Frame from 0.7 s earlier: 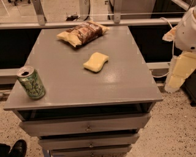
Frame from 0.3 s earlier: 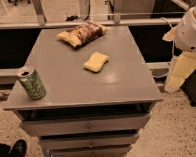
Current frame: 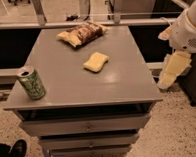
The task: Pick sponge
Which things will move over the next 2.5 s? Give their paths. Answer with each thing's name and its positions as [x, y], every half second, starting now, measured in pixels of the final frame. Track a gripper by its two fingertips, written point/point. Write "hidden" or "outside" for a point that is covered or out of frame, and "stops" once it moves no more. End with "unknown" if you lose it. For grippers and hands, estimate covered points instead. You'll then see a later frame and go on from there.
robot gripper: [162, 87]/[161, 78] [136, 78]/[136, 69] [117, 72]/[119, 64] [105, 70]/[107, 61] [100, 69]/[101, 60] [94, 68]/[96, 59]

